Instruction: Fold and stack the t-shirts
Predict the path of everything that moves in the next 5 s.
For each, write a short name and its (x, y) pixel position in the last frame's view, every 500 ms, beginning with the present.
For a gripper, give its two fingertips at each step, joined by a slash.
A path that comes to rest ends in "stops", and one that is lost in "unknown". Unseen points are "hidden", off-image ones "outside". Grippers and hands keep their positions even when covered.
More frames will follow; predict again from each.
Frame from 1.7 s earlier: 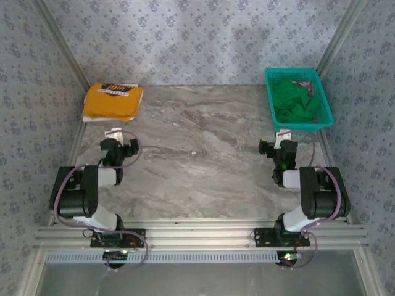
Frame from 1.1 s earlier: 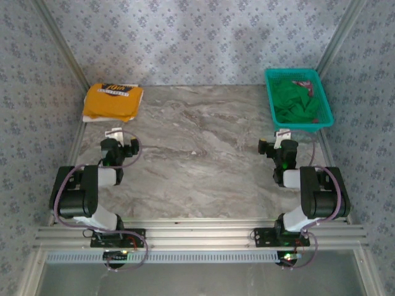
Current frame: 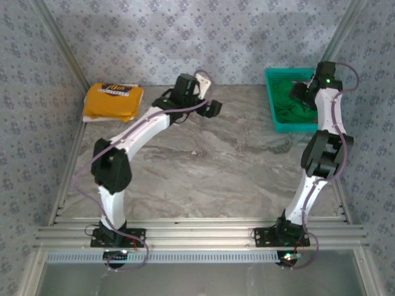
green t-shirt: (294, 102) (294, 101) (294, 99) (242, 84) (194, 126) (184, 136) (183, 136) (178, 125) (175, 125) (177, 140) (177, 140)
robot's left gripper: (201, 97)/(218, 105) (221, 99)/(237, 107) (211, 115)/(227, 123) (187, 103)/(207, 111) (129, 121)/(148, 120) (152, 157)/(171, 158) (154, 159)/(154, 159) (120, 128)/(120, 128) (113, 98)/(114, 98) (158, 128)/(172, 129) (194, 135)/(208, 139)
robot's right gripper: (292, 96)/(306, 104) (289, 102)/(299, 107) (293, 93)/(294, 94) (246, 39)/(247, 39) (215, 97)/(232, 98) (205, 115)/(220, 117) (186, 121)/(187, 121) (225, 97)/(227, 98) (235, 90)/(240, 91) (240, 108)/(247, 111) (244, 109)/(253, 112)

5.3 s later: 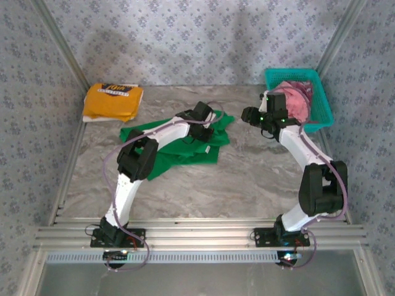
green t-shirt: (177, 140) (177, 140) (175, 140) (174, 140) (172, 142) (160, 139) (150, 137) (150, 135) (178, 82) (195, 87) (200, 132)
robot's left gripper: (206, 136)/(206, 136) (202, 110)/(220, 118) (209, 138)/(217, 143) (204, 121)/(204, 121) (173, 104)/(173, 105) (138, 97)/(138, 97) (118, 93)/(119, 93) (121, 102)/(121, 102) (154, 33)/(154, 33) (157, 73)/(159, 73) (132, 155)/(149, 152)
robot's right gripper: (244, 114)/(252, 117) (239, 120)/(246, 123) (252, 120)/(259, 124) (242, 121)/(249, 125) (219, 123)/(226, 128) (205, 132)/(214, 137) (193, 149)/(202, 153) (195, 154)/(195, 155) (257, 59)/(257, 59) (259, 98)/(259, 98) (249, 150)/(258, 154)

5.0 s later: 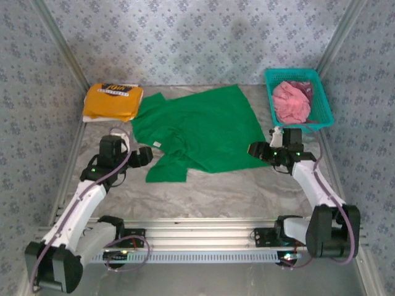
green t-shirt: (200, 132) (200, 132) (200, 132) (200, 136) (195, 142) (197, 142) stops
robot's left gripper: (132, 155)/(149, 152) (140, 184)/(157, 179) (150, 171)/(152, 170) (150, 191)/(150, 191) (133, 185)/(149, 174) (140, 144)/(145, 142) (149, 134)/(149, 134) (160, 117)/(160, 117) (149, 129)/(152, 128) (133, 147)/(142, 143) (143, 134)/(143, 134)
robot's right gripper: (249, 150)/(258, 154) (250, 138)/(262, 144) (247, 127)/(258, 132) (247, 121)/(258, 127) (247, 121)/(257, 127) (231, 110)/(233, 111) (231, 119)/(231, 119) (241, 127)/(242, 128) (238, 121)/(238, 121) (243, 128)/(243, 128) (246, 131)/(246, 131)

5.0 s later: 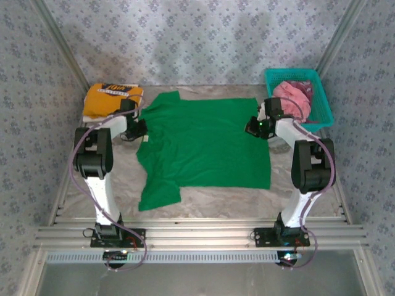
robot's left gripper: (143, 134)/(143, 134) (124, 136)/(125, 135) (119, 153)/(130, 148) (132, 218)/(146, 208) (136, 206)/(146, 199) (137, 207)/(146, 202) (138, 207)/(141, 205) (142, 203)/(142, 203) (146, 191)/(146, 191) (142, 186)/(142, 186) (144, 183)/(144, 183)
robot's right gripper: (246, 131)/(246, 131) (249, 130)/(249, 130) (255, 135)/(256, 135) (249, 147)/(251, 148) (247, 147)/(249, 147) (246, 146)/(248, 146) (246, 146)/(248, 146) (246, 146)/(248, 147) (262, 166)/(265, 169) (266, 186)/(271, 193) (264, 187)/(269, 195)

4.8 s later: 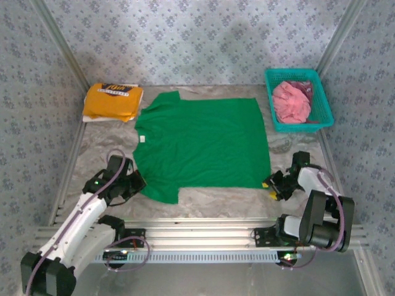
green t-shirt: (198, 145) (198, 145) (198, 145) (198, 145) (198, 145) (198, 144) (198, 141) (197, 140) (197, 142) (197, 142) (197, 135)
robot's left gripper: (143, 184)/(143, 184) (144, 183)/(144, 183) (144, 182)/(144, 182) (144, 182)/(144, 182) (145, 181)/(145, 181) (145, 181)/(145, 180) (142, 169)/(142, 169) (139, 167)/(139, 167) (133, 175)/(133, 175) (134, 162)/(134, 162) (131, 147)/(132, 147)
robot's right gripper: (264, 186)/(270, 194) (263, 186)/(269, 195) (264, 186)/(270, 194) (264, 185)/(269, 193) (265, 187)/(269, 193) (266, 184)/(267, 186) (268, 164)/(268, 164) (262, 171)/(263, 172) (263, 185)/(264, 185) (265, 174)/(266, 175) (266, 158)/(266, 158)

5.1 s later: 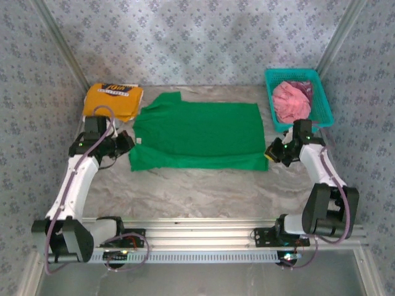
robot's left gripper: (132, 144)/(133, 144) (135, 134)/(135, 134) (136, 126)/(136, 126) (138, 125)/(138, 125) (126, 119)/(139, 114) (152, 137)/(163, 133) (153, 143)/(165, 137) (151, 145)/(162, 138) (159, 141)/(160, 140) (160, 138)/(160, 138) (167, 120)/(167, 120)
robot's right gripper: (266, 155)/(266, 155) (265, 149)/(265, 149) (265, 142)/(265, 142) (263, 142)/(263, 143) (263, 123)/(268, 128) (243, 124)/(247, 126) (242, 124)/(245, 126) stops

